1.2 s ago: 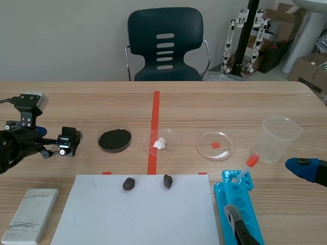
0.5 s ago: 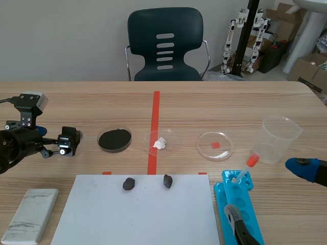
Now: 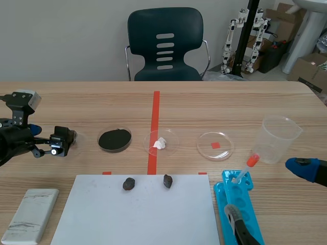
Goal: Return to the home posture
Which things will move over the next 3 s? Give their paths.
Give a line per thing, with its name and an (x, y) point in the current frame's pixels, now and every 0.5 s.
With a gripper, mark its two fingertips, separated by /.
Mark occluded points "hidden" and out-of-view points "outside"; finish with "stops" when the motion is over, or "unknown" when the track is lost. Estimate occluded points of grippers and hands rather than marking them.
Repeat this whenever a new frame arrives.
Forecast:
robot's left gripper: (42, 130)/(72, 134) (39, 129)/(70, 141) (59, 137)/(91, 168) (38, 177)/(72, 227) (20, 168)/(58, 217) stops

